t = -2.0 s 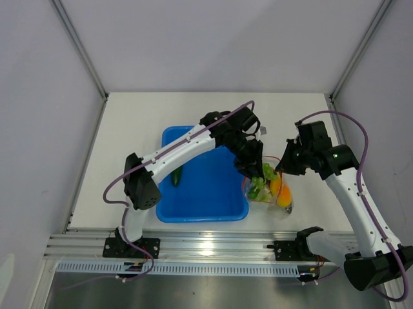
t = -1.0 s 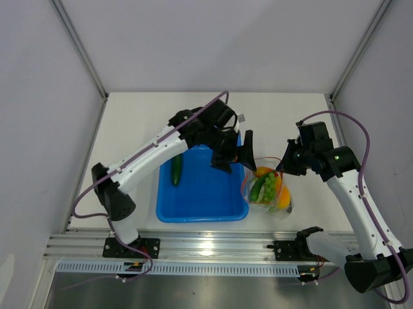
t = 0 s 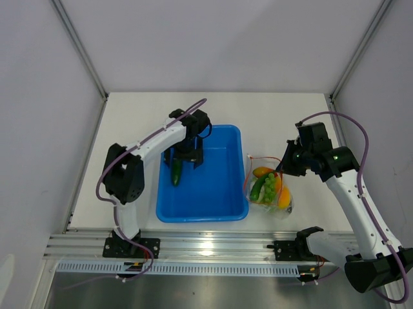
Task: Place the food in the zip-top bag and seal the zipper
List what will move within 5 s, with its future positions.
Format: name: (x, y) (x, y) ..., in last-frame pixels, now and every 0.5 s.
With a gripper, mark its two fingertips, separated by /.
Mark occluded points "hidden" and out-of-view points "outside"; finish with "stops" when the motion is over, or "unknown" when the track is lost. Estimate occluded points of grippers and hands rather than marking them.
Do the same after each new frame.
dark green cucumber: (176, 169) (177, 170) (182, 167) (188, 167) (185, 167) (190, 155) (227, 163) (256, 170) (264, 174) (257, 184) (252, 185)
robot's left gripper: (170, 167)/(192, 168) (170, 166)/(191, 168) (175, 177)/(195, 178) (184, 178)/(191, 178) (180, 179)/(187, 180) (192, 166)/(200, 166) (231, 190)/(237, 189) (250, 201)/(256, 197) (264, 195)/(269, 189) (260, 199)/(275, 183) (249, 177)/(269, 163)

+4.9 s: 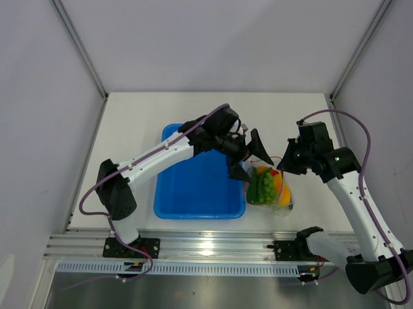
green grape bunch: (269, 187) (269, 187) (269, 187) (270, 187) (270, 186) (263, 193) (265, 197) (267, 197) (264, 196) (261, 193) (261, 193)
dark green cucumber: (252, 185) (252, 185) (252, 185) (253, 184) (258, 176) (261, 175) (263, 178) (265, 178) (263, 176) (258, 171) (258, 171)
robot's left gripper: (253, 181)/(272, 165) (232, 181)/(248, 178) (232, 184)/(253, 183) (249, 178)/(254, 178) (260, 161)/(260, 161) (276, 158)/(276, 158) (278, 164)/(278, 164) (277, 165)/(277, 165) (280, 166)/(280, 166) (274, 163)/(275, 163) (251, 142)/(269, 145)
robot's right gripper: (278, 167)/(278, 167) (278, 167)/(278, 167) (278, 166)/(278, 166) (279, 166)/(279, 166) (279, 172)/(279, 172) (266, 185)/(266, 185) (268, 166)/(278, 173) (285, 157)/(295, 165) (284, 158)/(292, 165) (283, 156)/(291, 164) (283, 149)/(294, 159)

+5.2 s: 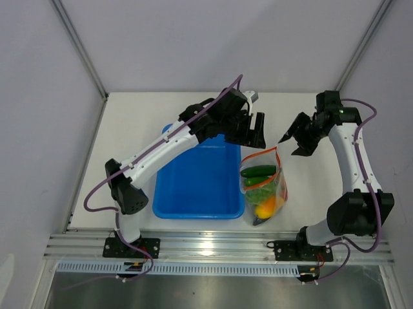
clear zip-top bag with orange zipper: (264, 187) (264, 187) (264, 187) (265, 187) (271, 186) (272, 189) (271, 190) (270, 190) (270, 191) (270, 193) (268, 202)
green grape bunch: (261, 193) (261, 193) (260, 193) (261, 193) (268, 189) (266, 191) (264, 193) (264, 194) (264, 196) (263, 199) (264, 212)
dark green cucumber: (258, 171) (258, 171) (258, 171) (260, 171) (269, 171) (272, 173) (271, 174) (270, 175) (269, 178) (269, 182) (266, 193)
robot's left gripper: (245, 143)/(264, 146) (237, 145)/(257, 149) (240, 140)/(258, 145) (246, 138)/(262, 146) (272, 148)/(288, 166) (268, 153)/(286, 171) (268, 155)/(287, 172) (270, 161)/(281, 171) (277, 172)/(277, 172) (277, 175)/(277, 175) (272, 186)/(272, 186)
robot's right gripper: (280, 143)/(292, 153) (270, 141)/(280, 149) (269, 148)/(274, 151) (276, 149)/(276, 149) (287, 156)/(287, 156) (288, 163)/(288, 163) (287, 163)/(287, 163) (286, 161)/(286, 161) (286, 161)/(286, 161) (282, 143)/(293, 155) (278, 148)/(292, 157)

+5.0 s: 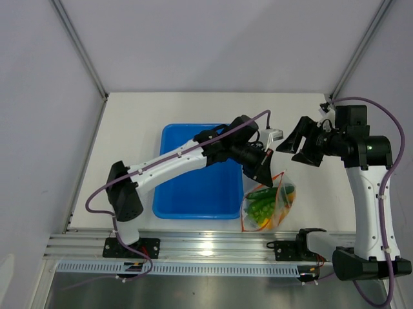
clear zip-top bag with orange zipper: (268, 202) (263, 212) (266, 210) (270, 207) (267, 204) (263, 201) (259, 198) (259, 198) (259, 199) (261, 199) (262, 196)
green grape bunch: (264, 212) (265, 219) (270, 215) (274, 212) (271, 208) (266, 204) (261, 201) (261, 201) (261, 201) (262, 204) (261, 205)
dark green cucumber: (266, 193) (260, 203) (265, 200) (269, 197) (264, 193) (258, 189) (253, 185) stops
robot's left gripper: (272, 186)/(272, 186) (262, 194)/(262, 194) (276, 182)/(276, 182) (276, 181)/(276, 181) (276, 180)/(276, 180) (265, 170)/(270, 173) (246, 151)/(266, 157) (251, 157)/(268, 162) (259, 165)/(266, 168) (268, 169)/(268, 169) (274, 167)/(274, 167)
robot's right gripper: (278, 148)/(292, 157) (274, 150)/(286, 157) (271, 159)/(282, 167) (274, 157)/(287, 164) (274, 170)/(286, 177) (271, 172)/(282, 180) (289, 156)/(301, 168) (288, 159)/(300, 170) (286, 160)/(298, 171) (282, 163)/(295, 173) (275, 151)/(289, 155)

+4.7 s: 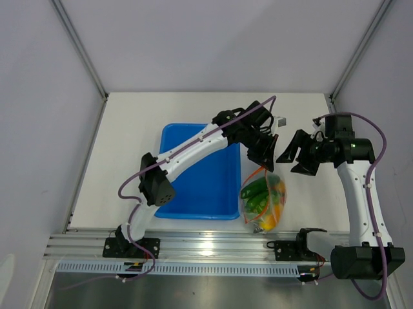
robot's left gripper: (272, 170)/(272, 170) (270, 173)/(270, 173) (265, 172)/(265, 172) (262, 169)/(262, 169) (262, 170)/(262, 170) (261, 171)/(261, 171) (261, 171)/(261, 171) (257, 169)/(258, 171) (257, 151)/(262, 160) (266, 155)/(272, 164) (265, 158)/(270, 163)
robot's right gripper: (278, 161)/(291, 169) (271, 153)/(283, 151) (270, 167)/(275, 163) (270, 168)/(276, 158) (266, 166)/(269, 155) (261, 169)/(263, 157) (260, 168)/(260, 168) (263, 169)/(263, 169) (267, 170)/(267, 170) stops

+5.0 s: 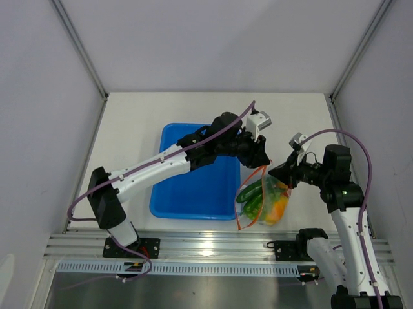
green grape bunch: (257, 209) (257, 210) (257, 211) (257, 212) (257, 213) (256, 212) (257, 210) (260, 207) (264, 202) (268, 201) (272, 203)
dark green cucumber: (252, 190) (252, 190) (252, 190) (251, 192) (251, 194) (252, 193) (253, 191) (255, 190) (257, 188) (259, 191) (261, 197)
robot's left gripper: (265, 158)/(270, 162) (268, 163)/(269, 163) (270, 165)/(270, 165) (269, 167)/(270, 168) (269, 168)/(269, 168) (270, 166)/(270, 167) (267, 168)/(267, 168) (263, 183)/(263, 184) (259, 184)/(259, 184) (262, 181)/(262, 182) (261, 179)/(261, 179)
robot's right gripper: (269, 171)/(269, 171) (269, 172)/(269, 172) (266, 175)/(269, 172) (262, 174)/(263, 170) (264, 173)/(264, 173) (267, 170)/(267, 170) (269, 167)/(269, 167) (270, 166)/(270, 166) (271, 166)/(271, 166) (268, 164)/(280, 159) (270, 150)/(286, 160)

